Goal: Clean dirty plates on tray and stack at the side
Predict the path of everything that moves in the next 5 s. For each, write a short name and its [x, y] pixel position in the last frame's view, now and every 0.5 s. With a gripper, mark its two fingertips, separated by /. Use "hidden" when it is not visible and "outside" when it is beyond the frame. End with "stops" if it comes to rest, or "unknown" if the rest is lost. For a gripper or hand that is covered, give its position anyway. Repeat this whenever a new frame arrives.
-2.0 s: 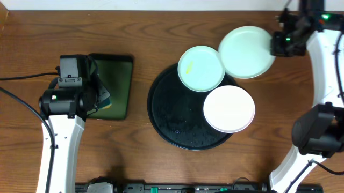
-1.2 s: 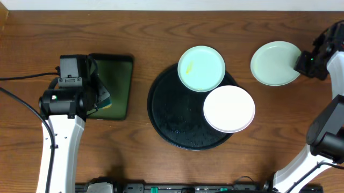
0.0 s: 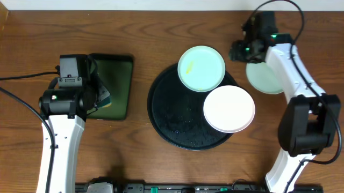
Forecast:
pale green plate: [202, 69] [199, 66] [196, 64] [177, 86] [178, 98] [178, 100] [177, 100] [174, 101] [171, 101] stops
white plate: [229, 109] [229, 109] [229, 109] [229, 109] [229, 109] [229, 109] [229, 108] [227, 107] [225, 104] stops
green and yellow sponge: [102, 98] [102, 98] [102, 98] [103, 98] [104, 97] [107, 91] [110, 84] [110, 86] [108, 89] [110, 87] [112, 83]
left gripper: [102, 98]/[109, 95] [102, 98]/[109, 95] [102, 98]/[109, 95] [103, 97]/[109, 94] [104, 96]/[110, 94] [106, 89]/[113, 86] [109, 82]/[116, 80] [109, 84]/[115, 82] [106, 89]/[113, 87] [106, 87]/[113, 85] [108, 84]/[114, 81]
right gripper: [230, 54]/[233, 59] [220, 59]/[222, 63] [211, 65]/[212, 68] [196, 82]/[197, 84] [196, 90]/[198, 93] [194, 91]/[196, 93] [193, 93]/[195, 96] [190, 94]/[192, 96] [187, 95]/[189, 96] stops

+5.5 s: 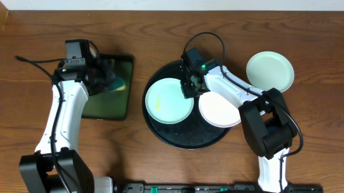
white plate: [224, 104] [224, 105] [224, 105] [220, 106] [218, 107] [218, 107] [217, 109] stops
round black tray: [190, 105] [190, 105] [190, 105] [186, 105] [184, 106] stops
green and yellow sponge: [114, 79] [154, 89] [163, 96] [155, 101] [164, 99] [164, 103] [154, 101] [164, 99] [155, 102] [149, 99] [153, 101]
left gripper: [109, 80]/[116, 77] [150, 90]/[154, 85] [160, 96]/[167, 95] [153, 100]/[160, 101] [161, 99]/[168, 99] [160, 103]/[167, 103] [151, 100]/[158, 102] [160, 98]/[167, 99] [152, 101]/[159, 103] [147, 98]/[154, 100] [151, 100]/[157, 102]

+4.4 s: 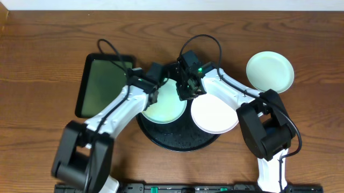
pale green plate: [163, 101] [163, 101] [163, 101] [165, 99] [178, 82] [177, 60] [184, 63] [230, 59] [259, 61] [269, 71] [269, 71]
green and yellow sponge: [148, 98] [152, 100] [153, 100] [132, 89] [99, 94] stops
left gripper: [146, 98]/[153, 100] [150, 99]/[156, 101] [150, 99]/[157, 100] [130, 87]/[136, 88] [99, 92]/[105, 90] stops
right gripper: [180, 98]/[182, 99] [180, 98]/[182, 99] [180, 98]/[182, 99] [180, 96]/[183, 97] [183, 83]/[185, 85] [184, 50]/[187, 53] [188, 51]/[191, 54] [246, 57]/[247, 59] [281, 63]/[283, 65] [289, 69]/[296, 70] [266, 87]/[272, 90]

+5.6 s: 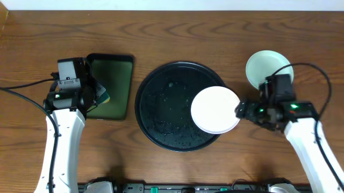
white plate: [216, 110] [216, 110] [202, 107] [188, 105] [180, 105] [179, 104] [178, 103] [177, 103] stops
green and yellow sponge: [100, 93] [100, 93] [101, 93] [101, 92] [108, 90] [112, 90] [108, 87] [107, 83] [109, 80] [114, 80] [136, 88]
left gripper: [99, 92]/[105, 89] [99, 92]/[105, 89] [99, 91]/[106, 89] [100, 91]/[106, 88] [105, 89]/[111, 86] [109, 90]/[115, 87] [107, 85]/[113, 82] [105, 82]/[112, 79] [106, 81]/[112, 77] [110, 81]/[116, 78] [132, 90]/[139, 87]
right gripper: [235, 110]/[239, 115] [233, 113]/[236, 116] [221, 109]/[223, 112] [208, 105]/[210, 107] [201, 102]/[202, 104] [199, 101]/[201, 103] [199, 101]/[200, 103] [198, 101]/[200, 103] stops

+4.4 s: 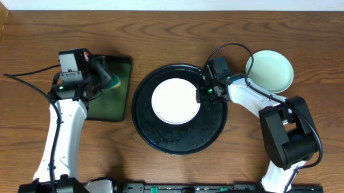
white plate: [176, 101] [175, 102] [174, 103] [173, 103] [172, 103] [171, 102] [171, 102] [171, 102] [183, 91] [187, 72] [198, 75]
green and yellow sponge: [110, 78] [132, 87] [153, 95] [169, 102] [158, 100] [176, 102] [167, 103] [152, 97] [112, 88] [106, 91] [107, 91]
left gripper: [106, 80]/[112, 76] [128, 88]/[134, 85] [150, 96]/[157, 94] [166, 102]/[173, 101] [157, 99]/[164, 100] [172, 102]/[179, 102] [165, 103]/[171, 104] [150, 96]/[156, 98] [111, 90]/[118, 87] [105, 91]/[112, 88] [106, 92]/[112, 89]
right gripper: [197, 100]/[198, 102] [196, 100]/[197, 102] [194, 100]/[196, 103] [193, 101]/[195, 103] [192, 101]/[194, 103] [192, 101]/[193, 103] [192, 101]/[193, 103] [192, 101]/[193, 103] [195, 87]/[197, 89] [196, 66]/[198, 69] [202, 75]/[204, 77]

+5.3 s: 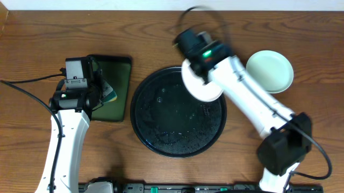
white plate: [204, 77] [255, 63] [272, 71] stops
left gripper: [106, 92]/[112, 89] [106, 92]/[112, 89] [107, 91]/[113, 87] [108, 87]/[114, 84] [108, 90]/[116, 87] [107, 98]/[115, 93] [109, 105]/[116, 101] stops
right gripper: [206, 80]/[208, 82] [273, 64]/[273, 66] [288, 75]/[292, 78] [261, 72]/[272, 82] [235, 79]/[243, 89] [246, 117]/[272, 120] [256, 146]/[293, 138] [256, 140]/[292, 134] [253, 124]/[289, 119] [248, 115]/[282, 108] [247, 113]/[279, 107]

